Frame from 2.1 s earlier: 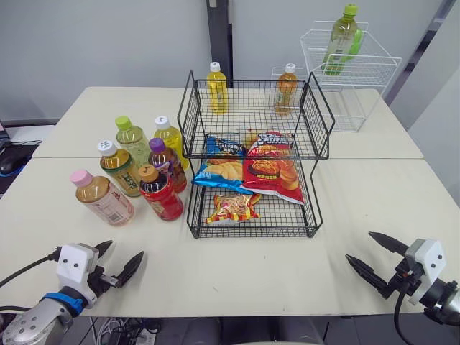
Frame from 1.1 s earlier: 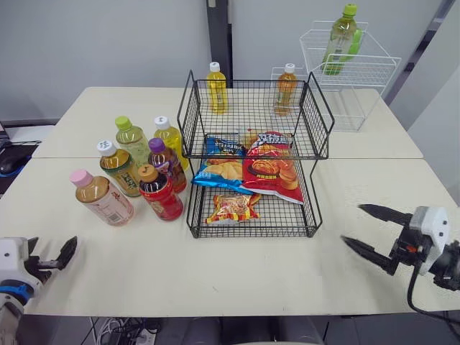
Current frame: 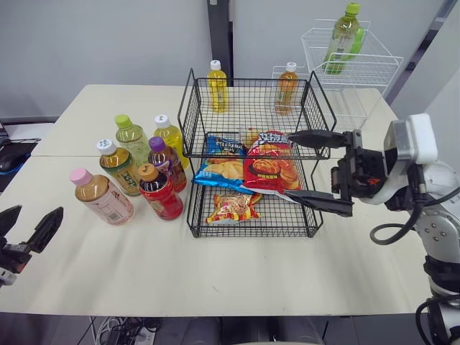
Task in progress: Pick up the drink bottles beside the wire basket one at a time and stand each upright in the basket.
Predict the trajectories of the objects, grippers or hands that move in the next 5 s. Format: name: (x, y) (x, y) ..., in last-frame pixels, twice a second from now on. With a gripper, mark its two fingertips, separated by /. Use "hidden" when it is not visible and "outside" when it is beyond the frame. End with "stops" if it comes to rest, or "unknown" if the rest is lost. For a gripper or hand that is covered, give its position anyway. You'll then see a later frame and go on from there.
pink-label bottle with pink cap: (104, 199) (104, 199) (103, 199) (102, 199) (98, 200) (78, 144) (88, 75) (226, 32) (281, 64) (284, 72) (282, 75)
dark green-label tea bottle with white cap: (121, 170) (120, 170) (119, 170) (119, 170) (117, 169) (115, 167) (112, 166) (105, 169) (101, 170) stops
pale green bottle with lime cap: (135, 146) (134, 145) (133, 144) (132, 144) (131, 143) (129, 141) (126, 140) (118, 141) (114, 142) stops
red-label bottle with orange cap: (161, 194) (160, 194) (159, 194) (159, 194) (158, 194) (156, 193) (153, 192) (148, 194) stops
purple-label bottle with purple cap: (167, 167) (166, 166) (165, 166) (165, 166) (163, 165) (162, 164) (160, 163) (155, 164) stops
yellow bottle with white cap: (171, 145) (170, 144) (169, 144) (169, 144) (168, 143) (166, 141) (163, 140) (157, 140) stops
left gripper: (22, 206)/(63, 207) (47, 181)/(86, 186) (64, 170)/(95, 174) (79, 166)/(99, 170) (79, 166)/(96, 169) (53, 88)/(68, 95) (61, 8)/(75, 16) (220, 0)/(235, 3) (294, 7)/(307, 18) (292, 10)/(313, 28) (257, 1)/(284, 18)
right gripper: (283, 192)/(287, 137) (275, 191)/(279, 135) (271, 190)/(276, 133) (269, 188)/(275, 132) (271, 195)/(276, 138) (271, 199)/(281, 146) (274, 193)/(293, 149) (283, 157)/(323, 127) (280, 136)/(323, 106) (277, 140)/(320, 111) (273, 144)/(313, 114)

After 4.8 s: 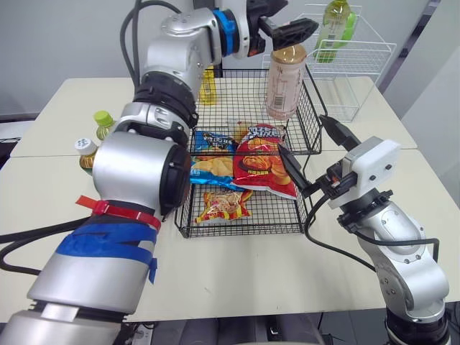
dark green-label tea bottle with white cap: (102, 169) (98, 171) (106, 168) (107, 168) (109, 168) (109, 167) (110, 167) (121, 142) (145, 79) (172, 32) (208, 51)
left gripper: (289, 1)/(318, 24) (210, 0)/(232, 9) (61, 93)/(91, 101) (63, 109)/(97, 116) (64, 125)/(102, 132) (78, 134)/(113, 141) (94, 136)/(118, 141) (109, 110)/(124, 114) (134, 49)/(150, 50) (163, 0)/(180, 2) (203, 1)/(223, 11)
right gripper: (277, 144)/(319, 116) (267, 144)/(305, 111) (241, 196)/(254, 152) (241, 194)/(254, 150) (241, 193)/(254, 147) (243, 191)/(257, 145) (245, 189)/(261, 144) (249, 181)/(268, 138) (255, 163)/(281, 123) (261, 147)/(293, 111) (266, 148)/(301, 114)

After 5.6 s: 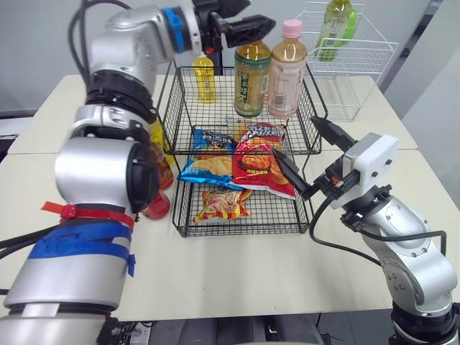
pale green bottle with lime cap: (114, 139) (111, 141) (119, 139) (125, 138) (123, 138) (121, 139) (124, 138) (120, 136) (133, 46) (174, 32) (207, 67)
left gripper: (251, 2)/(275, 22) (122, 26)/(155, 37) (7, 145)/(46, 155) (11, 191)/(46, 204) (63, 140)/(98, 149) (101, 108)/(134, 113) (112, 107)/(130, 110) (111, 106)/(126, 108) (117, 30)/(133, 31) (169, 0)/(184, 0) (214, 17)/(227, 27)
right gripper: (272, 148)/(310, 117) (256, 160)/(284, 123) (235, 184)/(244, 137) (232, 186)/(238, 138) (234, 173)/(248, 128) (236, 164)/(255, 120) (237, 162)/(256, 119) (239, 160)/(259, 116) (246, 147)/(272, 105) (251, 138)/(284, 100) (254, 134)/(289, 100)

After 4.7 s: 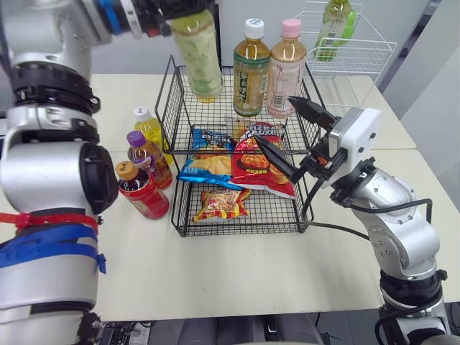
pale green bottle with lime cap: (198, 47) (210, 67) (212, 68) (210, 68) (222, 71) (223, 72) (223, 72) (223, 72) (222, 71) (224, 69) (225, 68)
red-label bottle with orange cap: (143, 192) (143, 192) (141, 193) (140, 193) (149, 189) (151, 189) (150, 189) (149, 189) (135, 180) (101, 114) (112, 42)
yellow bottle with white cap: (152, 138) (152, 138) (150, 139) (148, 140) (160, 138) stops
left gripper: (203, 0)/(217, 1) (213, 15)/(229, 28) (176, 19)/(197, 34) (90, 91)/(117, 106) (47, 215)/(83, 230) (89, 175)/(127, 189) (116, 159)/(147, 168) (139, 157)/(160, 159) (125, 142)/(142, 147) (74, 75)/(92, 79) (73, 2)/(92, 6)
right gripper: (253, 135)/(288, 98) (253, 136)/(287, 101) (248, 143)/(279, 104) (238, 164)/(256, 119) (230, 198)/(229, 148) (228, 198)/(229, 149) (228, 193)/(232, 144) (229, 189)/(236, 140) (227, 185)/(235, 136) (228, 171)/(241, 124) (241, 156)/(262, 115)

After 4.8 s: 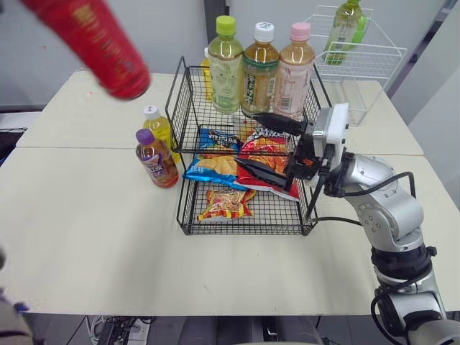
pink-label bottle with pink cap: (294, 75) (292, 74) (290, 73) (287, 73) (282, 73) (283, 73) (290, 76) (287, 76) stops
dark green-label tea bottle with white cap: (259, 73) (257, 73) (254, 72) (251, 71) (247, 71) (248, 73) (257, 75) (254, 75) stops
pale green bottle with lime cap: (226, 68) (223, 68) (220, 68) (217, 68) (213, 68) (215, 69) (225, 70) (221, 70) stops
red-label bottle with orange cap: (85, 34) (153, 54) (221, 74) (289, 94) (285, 94) (285, 95) (293, 97) (290, 96) stops
yellow bottle with white cap: (161, 136) (159, 137) (157, 137) (155, 138) (151, 139) (153, 139) (161, 137) (158, 138) stops
left gripper: (36, 0)/(55, 0) (129, 6)/(148, 16) (222, 12)/(241, 32) (315, 18)/(333, 47) (243, 10)/(268, 20) (116, 80)/(148, 94) (86, 193)/(121, 199) (114, 151)/(149, 158) (128, 134)/(159, 140) (134, 132)/(158, 137) (140, 131)/(157, 134)
right gripper: (234, 159)/(252, 116) (251, 151)/(276, 112) (267, 144)/(300, 108) (284, 137)/(324, 104) (269, 152)/(301, 115) (237, 178)/(253, 133) (221, 178)/(232, 131) (224, 171)/(238, 126) (226, 168)/(243, 123) (229, 167)/(247, 123) (231, 166)/(250, 123)

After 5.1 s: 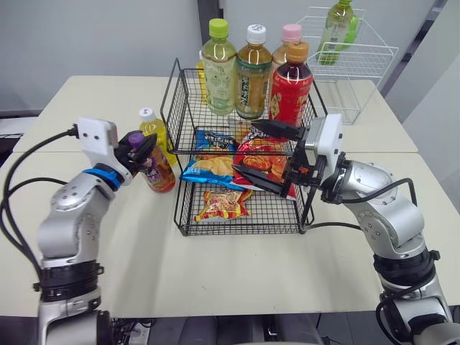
purple-label bottle with purple cap: (153, 163) (133, 114) (191, 52) (243, 92) (249, 91) (245, 93) (251, 94) stops
left gripper: (141, 131)/(157, 134) (125, 70)/(140, 75) (190, 9)/(205, 12) (261, 43)/(273, 60) (261, 32)/(280, 64) (169, 72)/(197, 93) (64, 167)/(103, 173) (96, 133)/(134, 141) (133, 113)/(166, 119) (146, 108)/(170, 112) (152, 106)/(166, 109)
right gripper: (231, 166)/(251, 123) (234, 161)/(254, 118) (253, 141)/(283, 103) (267, 131)/(305, 96) (269, 132)/(308, 97) (250, 149)/(279, 109) (222, 175)/(236, 129) (224, 166)/(241, 120) (230, 156)/(254, 112) (233, 154)/(258, 112) (236, 155)/(260, 114)

